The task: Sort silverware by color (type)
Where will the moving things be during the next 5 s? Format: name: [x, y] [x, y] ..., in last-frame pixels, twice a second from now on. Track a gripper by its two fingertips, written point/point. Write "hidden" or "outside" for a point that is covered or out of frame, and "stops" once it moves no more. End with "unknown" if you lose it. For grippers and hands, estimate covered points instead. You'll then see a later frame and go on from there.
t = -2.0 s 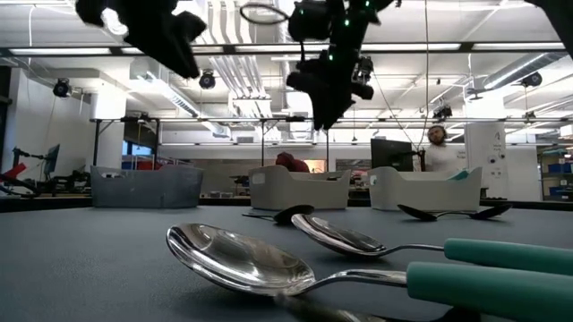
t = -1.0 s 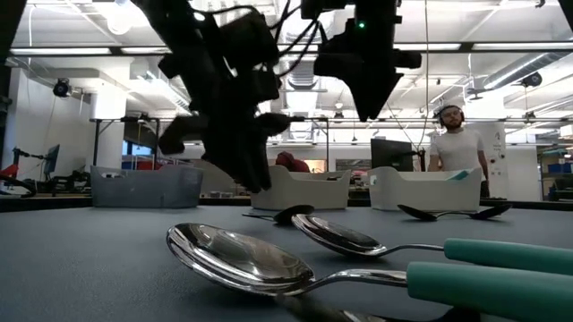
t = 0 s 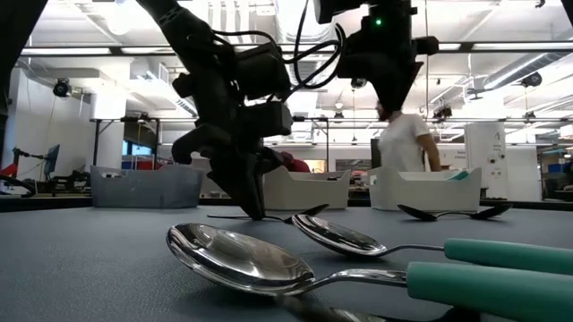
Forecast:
silver metal spoon: [273, 215] [224, 215] [196, 182] [174, 147] [145, 159] hidden hidden hidden hidden hidden hidden
robot's left gripper: [246, 235]/[246, 235] [202, 220]/[202, 220] [169, 169]/[169, 169] [172, 135]/[172, 135] [141, 164]/[141, 164] [147, 165]/[148, 167] [195, 105]/[194, 96] [221, 27]/[217, 15] outside outside outside
robot's right gripper: [393, 112]/[399, 108] [388, 109]/[393, 105] [390, 111]/[395, 107] [389, 112]/[395, 108] [387, 113]/[393, 109] [390, 115]/[396, 112] [410, 102]/[413, 99] [460, 154]/[458, 151] [475, 184]/[473, 183] [462, 209]/[456, 208] [448, 221]/[445, 220]

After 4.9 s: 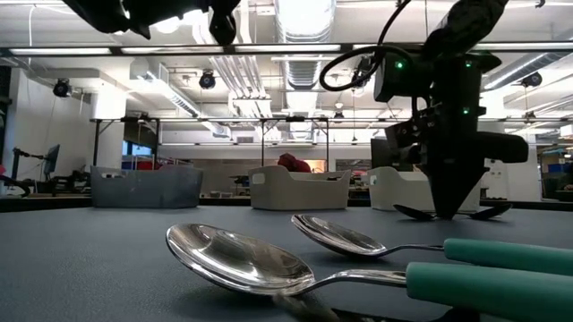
silver metal spoon: [443, 213] [445, 213] [410, 157] [357, 89] [351, 64] [361, 72] [360, 80] [344, 81] [331, 80] [331, 81] [247, 89]
robot's left gripper: outside outside outside outside outside [299, 33]/[302, 28] [311, 69]/[319, 65] [320, 59]/[327, 53] [310, 61]/[317, 57] [315, 59]/[315, 59] [251, 84]/[251, 84]
robot's right gripper: [447, 220]/[444, 219] [448, 220]/[448, 219] [408, 157]/[408, 157] [347, 85]/[347, 85] [342, 61]/[342, 61] [355, 71]/[355, 71] [353, 79]/[353, 79] [337, 79]/[337, 79] [326, 77]/[326, 77] [329, 79]/[330, 79] [352, 92]/[358, 93]

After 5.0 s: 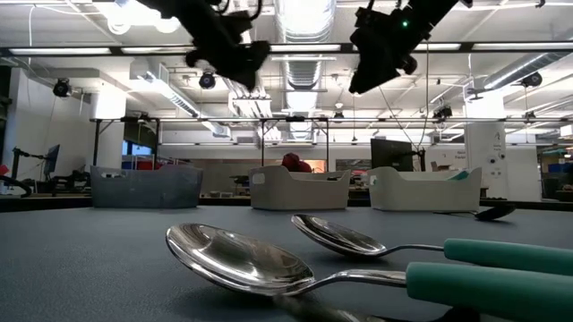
silver metal spoon: [247, 89] [172, 128] [146, 156] hidden hidden hidden hidden hidden hidden hidden hidden
silver metal spoon: [480, 213] [480, 213] [480, 213] [480, 213] [480, 213] [478, 213] [471, 213] [463, 213] [458, 213] [455, 212] [419, 207]
robot's left gripper: [251, 84]/[251, 84] [174, 106]/[174, 106] [155, 129]/[158, 132] [172, 131]/[178, 134] [257, 98]/[259, 93] [280, 63]/[282, 56] [276, 23]/[277, 15] [265, 7]/outside outside outside outside
robot's right gripper: [352, 92]/[358, 93] [355, 96]/[362, 98] [357, 97]/[363, 99] [364, 103]/[370, 105] [451, 129]/[459, 131] [473, 180]/[485, 179] [485, 220]/[496, 215] [447, 206]/[455, 205] [449, 235]/[455, 232] [446, 229]/[447, 229] [413, 212]/[413, 212]

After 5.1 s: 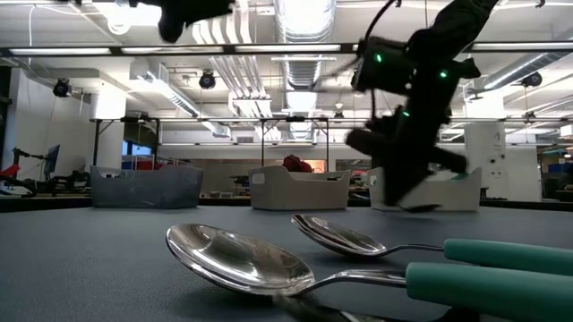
silver metal spoon: [407, 206] [317, 138] [283, 100] [274, 101] [270, 109] [221, 123] [172, 137] [148, 152] [143, 164] hidden hidden
robot's left gripper: [233, 10]/[235, 2] [221, 71]/[224, 63] [238, 85]/[242, 79] [254, 77]/[259, 72] [254, 72]/[255, 72] [252, 79]/[252, 79] [201, 100]/[201, 100] [152, 136]/[152, 136] [158, 145]/[159, 146] [187, 128]/[189, 127] outside
robot's right gripper: [388, 204]/[388, 204] [291, 126]/[291, 126] [280, 98]/[280, 98] [262, 92]/[262, 92] [260, 94]/[260, 94] [265, 99]/[272, 100] [306, 129]/[315, 130] [315, 138]/[323, 140] [312, 132]/[323, 136] [329, 140]/[339, 144] [425, 157]/[434, 158]

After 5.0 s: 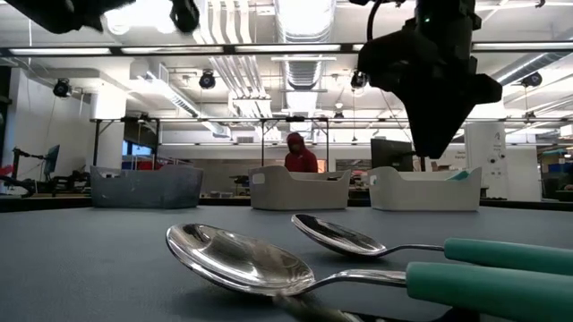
robot's left gripper: outside outside outside outside outside outside outside/[5, 94] outside outside outside outside
robot's right gripper: [425, 157]/[434, 158] [416, 157]/[424, 158] [422, 157]/[428, 158] [431, 155]/[436, 156] [422, 153]/[427, 155] [405, 148]/[410, 151] [399, 146]/[404, 149] [393, 143]/[398, 147] [389, 142]/[394, 146] stops

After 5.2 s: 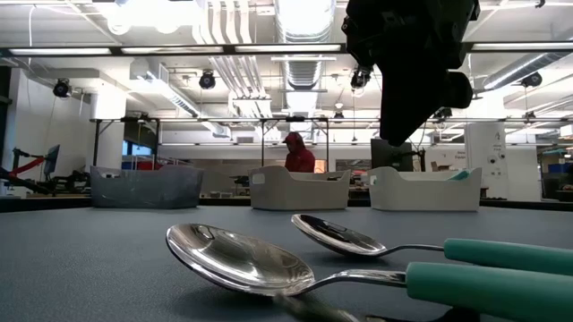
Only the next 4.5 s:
dark-handled utensil: hidden hidden hidden hidden [31, 31] [136, 42] [231, 59] [282, 99] [303, 127] hidden
robot's left gripper: outside outside outside outside outside [148, 9]/[148, 9] [240, 63]/[240, 63] [287, 93]/[287, 93] [303, 124]/[305, 124] [301, 120]/[302, 120]
robot's right gripper: [388, 141]/[394, 145] [388, 141]/[394, 145] [388, 141]/[394, 145] [388, 141]/[394, 145] [388, 141]/[393, 145] [367, 132]/[373, 138] [346, 148]/[353, 151] [395, 165]/[401, 163] [401, 178]/[407, 176] [405, 181]/[411, 179]

